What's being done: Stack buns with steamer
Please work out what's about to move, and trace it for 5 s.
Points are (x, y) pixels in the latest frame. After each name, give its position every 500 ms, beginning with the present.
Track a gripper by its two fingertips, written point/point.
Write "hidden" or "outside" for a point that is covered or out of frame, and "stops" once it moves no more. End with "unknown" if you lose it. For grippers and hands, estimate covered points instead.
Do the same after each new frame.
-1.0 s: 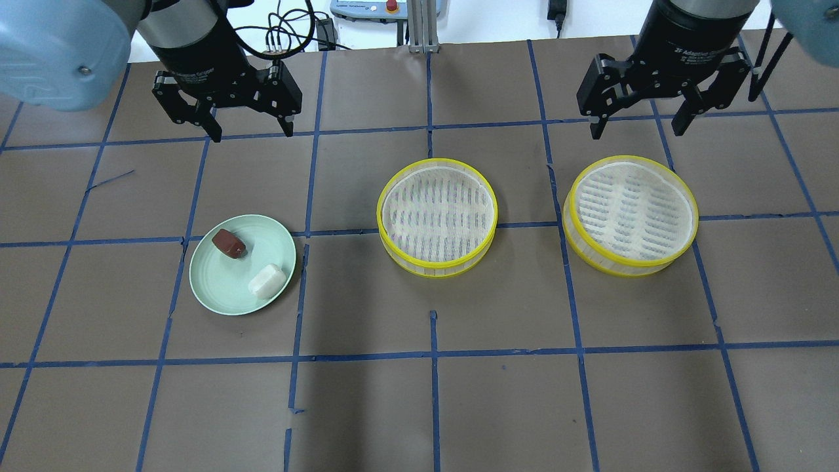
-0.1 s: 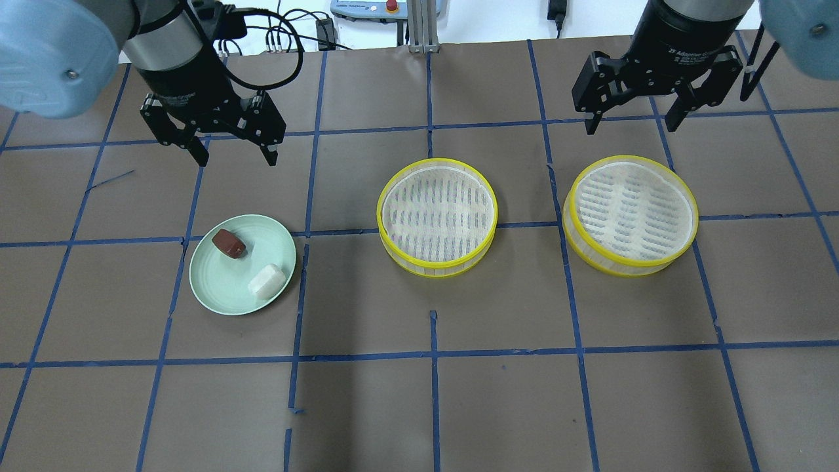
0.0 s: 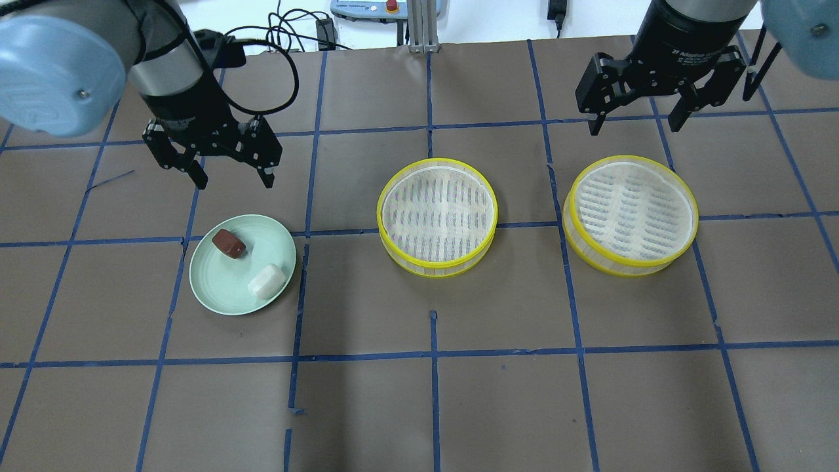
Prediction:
white bun: (267, 281) (267, 281) (267, 280) (267, 270) (267, 260) (310, 229) (403, 208) (420, 207) (407, 208) (396, 208) (396, 208)
yellow-rimmed steamer tray: (631, 215) (631, 215) (631, 215) (631, 215) (631, 215) (631, 215) (632, 216) (616, 203) (586, 177) (548, 155) (461, 174)
robot's left gripper: (208, 186)/(269, 185) (230, 267)/(283, 265) (255, 257)/(295, 265) (258, 270)/(282, 279) (266, 271)/(269, 272) (301, 218)/(303, 218) (405, 198)/(408, 197) (413, 201)/(429, 192) (335, 195)/(379, 184) (233, 207)/(279, 210) (199, 223)/(245, 232)
robot's right gripper: (595, 130)/(668, 127) (635, 132)/(703, 126) (648, 149)/(705, 142) (656, 176)/(709, 170) (670, 197)/(722, 193) (668, 211)/(716, 208) (681, 217)/(693, 216) (704, 203)/(709, 202) (702, 179)/(707, 179) (612, 162)/(617, 163) (518, 188)/(523, 189)

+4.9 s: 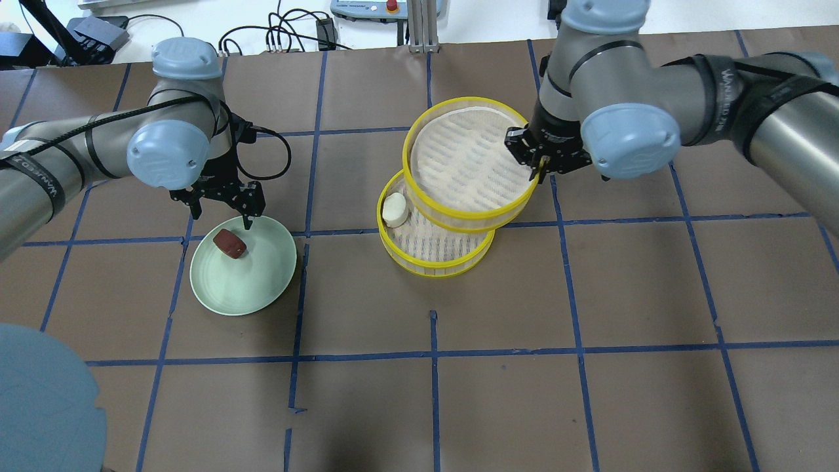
brown bun: (229, 243) (229, 243) (232, 241) (289, 220) (345, 198) (387, 186) (394, 198) (399, 208) (401, 215) stops
yellow-rimmed steamer tray: (471, 164) (442, 194) (435, 197) stops
robot's left gripper: (200, 218)/(247, 226) (209, 240)/(251, 249) (225, 249)/(245, 253) (248, 227)/(254, 227) (322, 202)/(327, 199) (404, 191)/(409, 186) (396, 189)/(424, 165) (376, 177)/(420, 144) (309, 156)/(367, 133) (259, 137)/(323, 135) (254, 143)/(317, 143)
robot's right gripper: (535, 178)/(540, 179) (505, 205)/(509, 206) (495, 208)/(500, 209) (494, 210)/(499, 211) (495, 211)/(500, 212) (490, 198)/(523, 205) (560, 153)/(619, 162) (593, 123)/(670, 130) (583, 130)/(661, 132) (585, 141)/(659, 137) (583, 139)/(657, 135)

